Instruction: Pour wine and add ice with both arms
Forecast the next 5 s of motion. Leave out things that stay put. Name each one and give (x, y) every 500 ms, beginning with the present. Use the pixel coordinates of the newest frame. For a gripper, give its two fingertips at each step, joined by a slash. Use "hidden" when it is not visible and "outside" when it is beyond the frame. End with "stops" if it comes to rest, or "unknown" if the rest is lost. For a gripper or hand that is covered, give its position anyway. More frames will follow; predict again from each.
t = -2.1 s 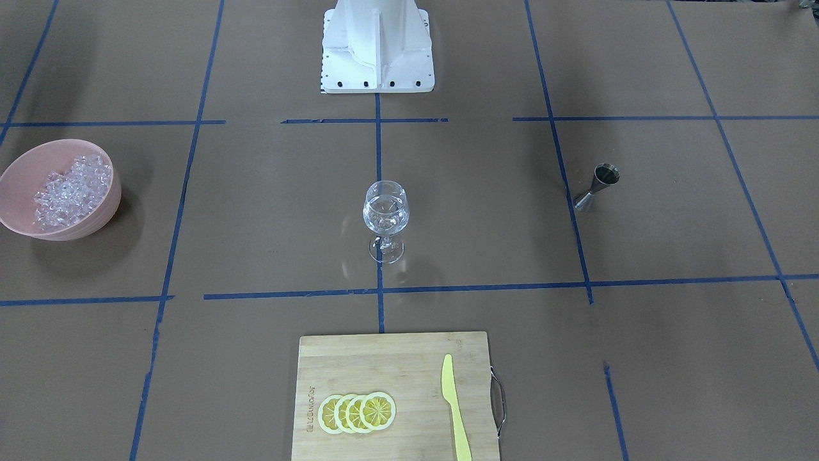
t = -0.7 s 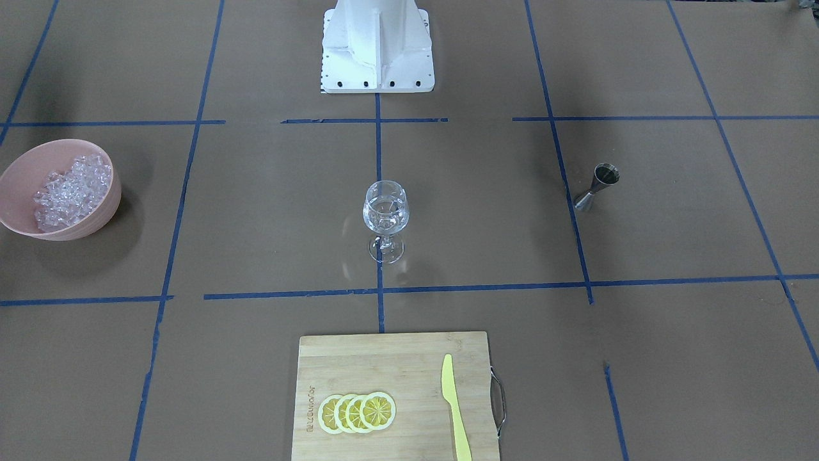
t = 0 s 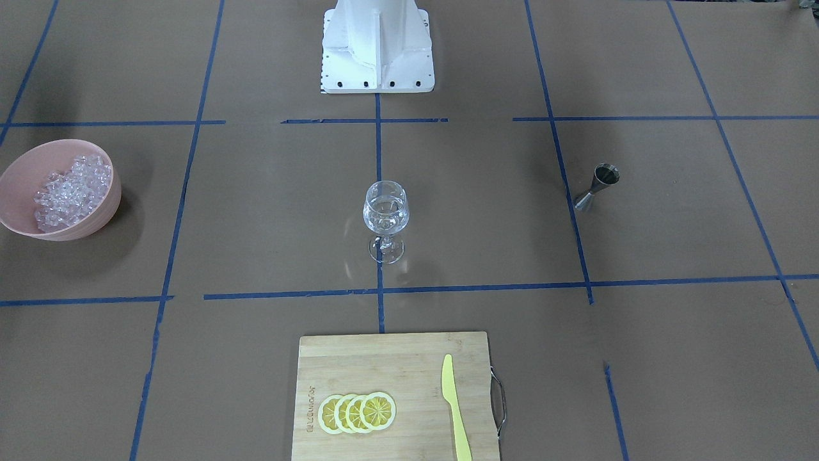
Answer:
robot's left gripper: outside outside/(769, 138) (735, 182)/(676, 161) (684, 172)/(631, 162) (674, 166)/(623, 162) (649, 167)/(600, 165) (627, 175)/(581, 172) (618, 183)/(575, 180) (617, 186)/(576, 184) (607, 191)/(579, 189) (606, 192)/(578, 190)

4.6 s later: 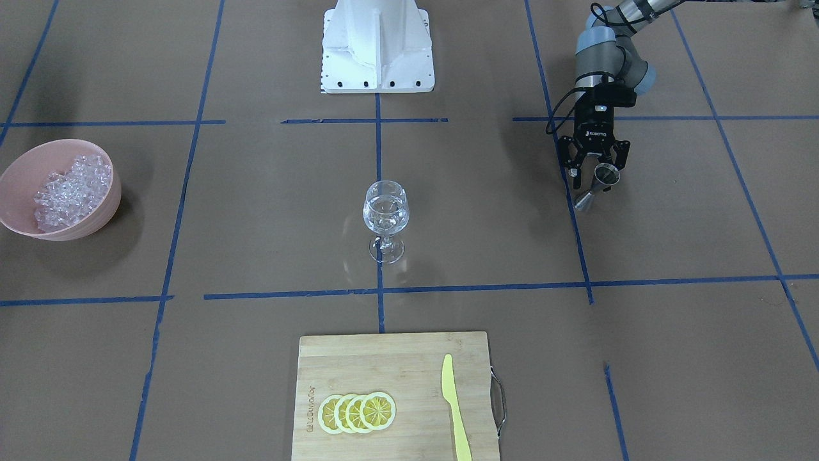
steel jigger: (596, 187) (596, 187) (596, 187) (596, 187) (596, 187) (597, 187) (597, 187) (598, 187) (599, 186) (600, 181) (578, 172)

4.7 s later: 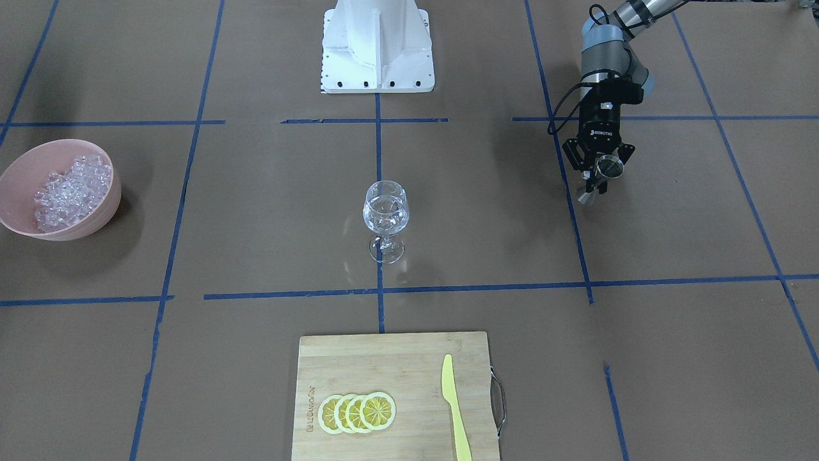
steel jigger: (600, 179) (562, 167) (523, 154) (489, 147) (467, 156) (444, 165) (431, 172) (429, 177) (426, 182) (429, 185) (432, 188)
robot's left gripper: (602, 194)/(591, 193) (577, 173)/(566, 171) (516, 164)/(506, 159) (482, 168)/(474, 160) (461, 189)/(453, 181) (444, 184)/(436, 176) (431, 188)/(423, 181) (428, 190)/(420, 183) (432, 195)/(424, 188) (436, 201)/(428, 195) (439, 204)/(433, 198)

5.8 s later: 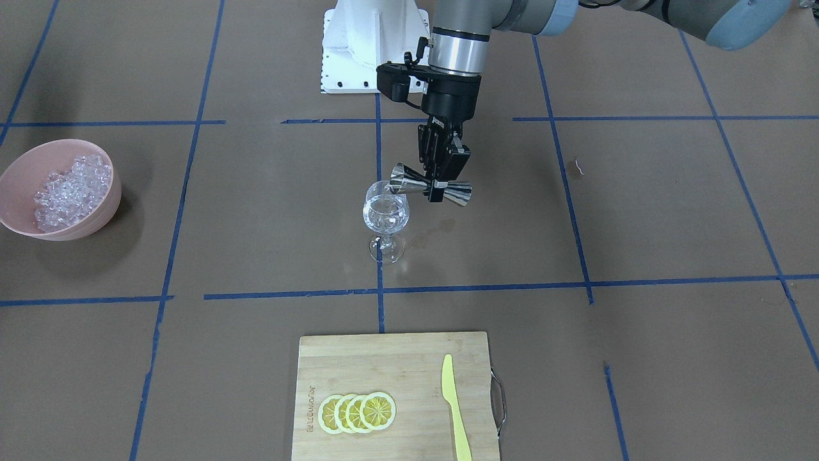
steel jigger: (429, 186) (432, 181) (436, 176) (434, 175) (432, 174) (429, 173) (433, 171) (465, 168) (512, 164) (543, 165) (567, 169)
robot's left gripper: (435, 201)/(431, 196) (432, 195)/(428, 190) (443, 190)/(440, 186) (438, 190)/(437, 186) (437, 191)/(436, 187) (435, 190)/(434, 186) (433, 187)/(429, 184) (455, 187)/(449, 183) (503, 184)/(493, 179) (574, 189)/(563, 185) (606, 184)/(595, 181)

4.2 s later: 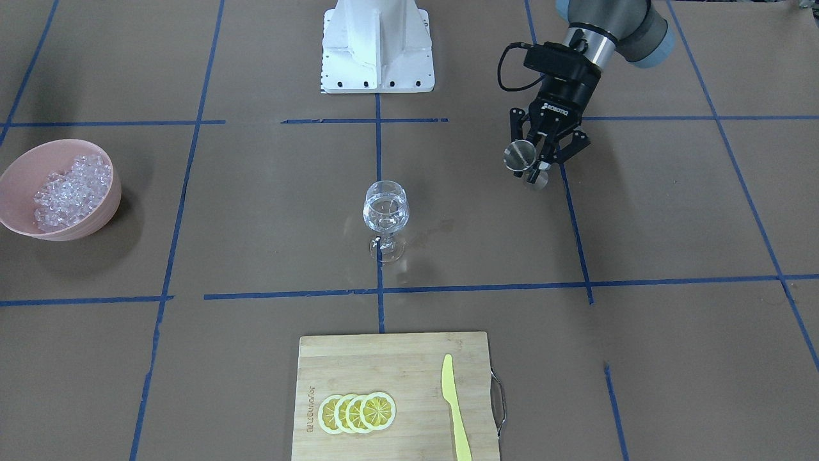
steel jigger: (526, 163) (550, 166) (574, 170) (594, 174) (598, 179) (602, 183) stops
robot's left gripper: (525, 183)/(515, 178) (593, 189)/(581, 185) (602, 181)/(591, 179) (589, 190)/(580, 188) (593, 195)/(584, 194) (602, 198)/(592, 196) (601, 198)/(591, 197) stops

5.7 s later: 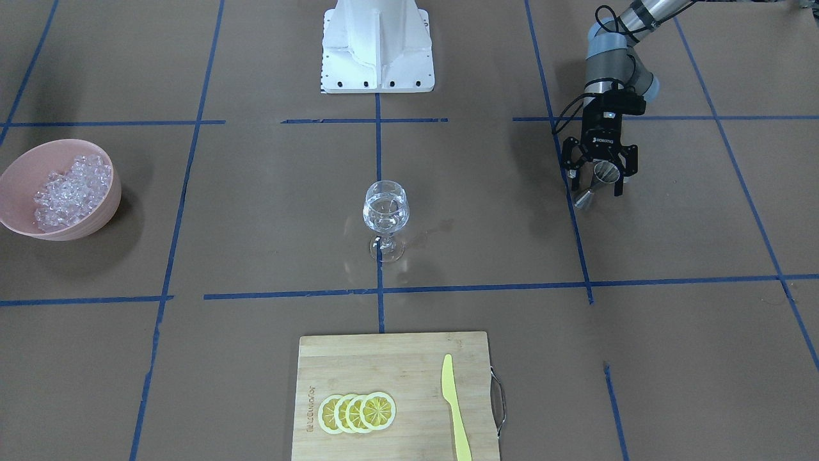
robot's left gripper: (615, 197)/(577, 192) (629, 184)/(585, 177) (633, 158)/(585, 146) (659, 168)/(605, 151) (764, 211)/(698, 193) outside/(813, 217) outside outside outside stops
robot's right gripper: outside outside outside outside outside outside outside outside outside (5, 138)/outside (52, 166)/outside

